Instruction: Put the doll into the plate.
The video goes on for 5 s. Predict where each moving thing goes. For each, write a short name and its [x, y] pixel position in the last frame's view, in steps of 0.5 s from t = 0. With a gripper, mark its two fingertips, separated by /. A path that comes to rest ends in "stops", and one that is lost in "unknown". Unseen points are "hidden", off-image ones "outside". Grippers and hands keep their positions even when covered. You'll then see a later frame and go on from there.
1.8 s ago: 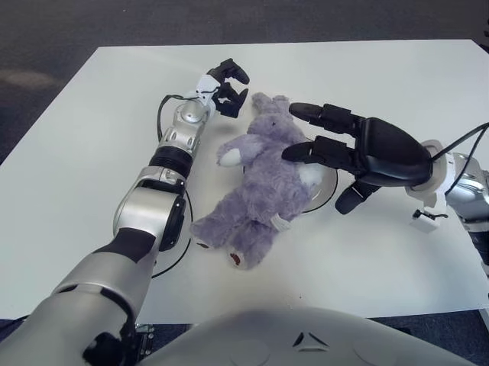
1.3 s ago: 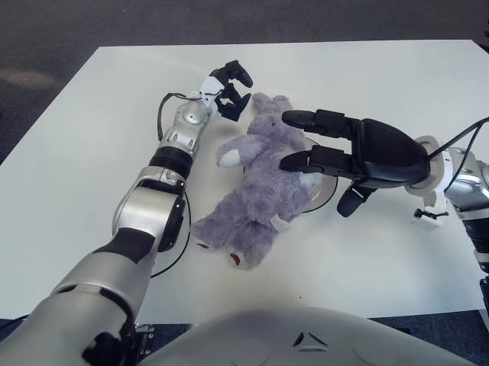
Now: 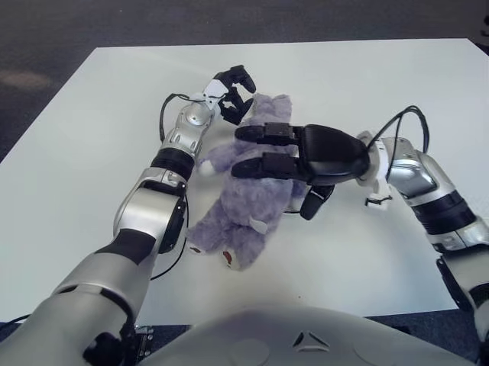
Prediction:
purple plush rabbit doll: [251, 183] [249, 183] [249, 183] [252, 182] [257, 178] [264, 168] [274, 149] [285, 129] [299, 111] [317, 94] [335, 76]
white plate with dark rim: [289, 175] [289, 175] [290, 175] [290, 174] [291, 173] [293, 168] [295, 159] [296, 155] stops
left gripper: [253, 99]/[254, 91] [253, 100]/[254, 93] [253, 102]/[254, 94] [253, 102]/[254, 95] [252, 102]/[253, 95] [253, 104]/[253, 96] [251, 105]/[251, 97] [250, 107]/[249, 98] [248, 109]/[248, 99] [246, 110]/[246, 101] [244, 112]/[244, 103]
right gripper: [304, 216]/[232, 171] [298, 214]/[228, 172] [292, 212]/[228, 173] [286, 209]/[246, 175] [287, 207]/[255, 171] [291, 199]/[267, 160] [296, 180]/[290, 134] [305, 160]/[312, 108] [322, 145]/[335, 95] [343, 130]/[363, 86] [364, 114]/[391, 76]

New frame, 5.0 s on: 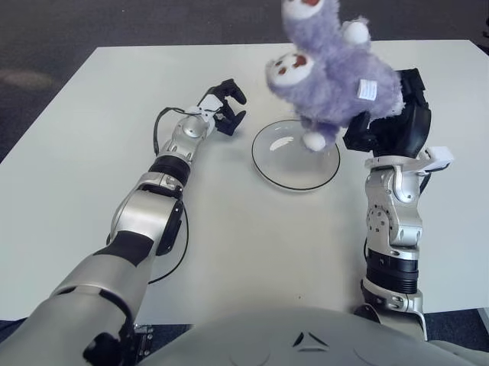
purple plush rabbit doll: [335, 76] [341, 73] [344, 71] [345, 69] [343, 69] [346, 68] [351, 66] [351, 66] [348, 65] [343, 63] [338, 61]
left gripper: [244, 112]/[244, 103] [244, 111]/[243, 102] [244, 107]/[241, 97] [243, 109]/[240, 98] [246, 110]/[243, 98] [253, 116]/[249, 98] [260, 123]/[257, 98] [270, 125]/[264, 71] [280, 127]/[269, 63] [288, 118]/[279, 50] [294, 111]/[287, 40]
right gripper: [364, 114]/[391, 76] [373, 106]/[391, 82] [377, 105]/[391, 88] [383, 100]/[391, 90] [376, 99]/[386, 92] [375, 97]/[384, 94] [377, 95]/[384, 96] [380, 95]/[384, 95] [379, 91]/[385, 91] [376, 89]/[383, 87] [374, 86]/[381, 82]

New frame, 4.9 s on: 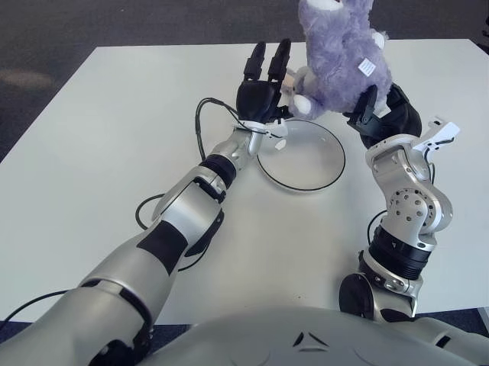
purple plush rabbit doll: [339, 61] [332, 59] [316, 59] [311, 61] [307, 63] [307, 63] [310, 57] [308, 46] [278, 34] [267, 35] [258, 31]
left gripper: [294, 111]/[287, 40] [294, 110]/[290, 40] [300, 105]/[298, 44] [302, 112]/[302, 49] [304, 119]/[307, 55] [307, 118]/[310, 55] [316, 115]/[313, 50] [317, 103]/[305, 39] [298, 81]/[276, 34] [285, 82]/[264, 34] [280, 79]/[254, 29]
right gripper: [374, 86]/[381, 83] [372, 84]/[378, 79] [375, 69]/[378, 63] [378, 62]/[380, 56] [380, 55]/[383, 49] [380, 54]/[382, 49] [379, 55]/[381, 49] [378, 54]/[376, 50] [378, 61]/[374, 57] [379, 65]/[374, 61] [374, 72]/[369, 69]

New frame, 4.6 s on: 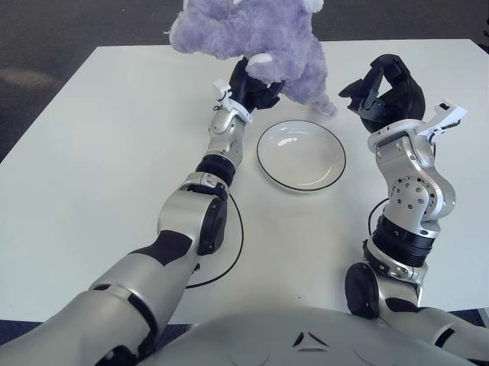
purple plush rabbit doll: [264, 35] [256, 30] [290, 30] [299, 66] [308, 102] [303, 130] [298, 138] stops
left gripper: [283, 82]/[261, 34] [279, 78]/[252, 27] [298, 74]/[275, 11] [294, 85]/[293, 16] [289, 97]/[311, 21] [278, 108]/[317, 42] [268, 113]/[314, 60] [265, 105]/[301, 50] [257, 91]/[277, 34] [228, 80]/[235, 48] [205, 76]/[202, 65]
right gripper: [379, 66]/[374, 62] [373, 74]/[368, 71] [373, 76]/[367, 74] [373, 79]/[368, 76] [374, 83]/[369, 78] [377, 82]/[371, 79] [380, 82]/[373, 79] [382, 84]/[375, 81] [385, 86]/[377, 84] [390, 90]/[385, 86] [392, 96]/[390, 92]

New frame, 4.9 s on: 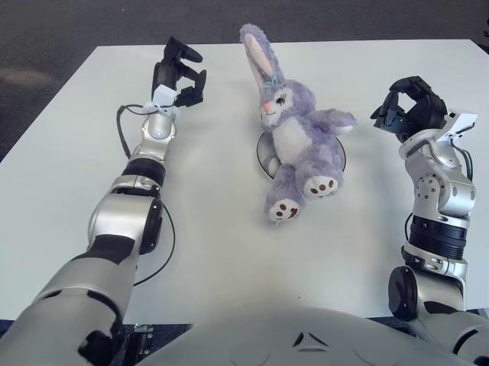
left gripper: [205, 71]/[201, 59] [205, 94]/[205, 87] [201, 105]/[203, 100] [201, 107]/[204, 102] [203, 109]/[205, 105] [206, 110]/[209, 105] [211, 109]/[213, 103] [215, 110]/[216, 103] [211, 111]/[213, 104] stops
right gripper: [393, 92]/[391, 88] [385, 112]/[386, 107] [379, 122]/[381, 116] [377, 119]/[380, 116] [363, 121]/[368, 117] [355, 127]/[359, 119] [355, 130]/[359, 120] [361, 130]/[365, 121] [375, 125]/[379, 118] [381, 122]/[382, 119] [384, 121]/[373, 129]

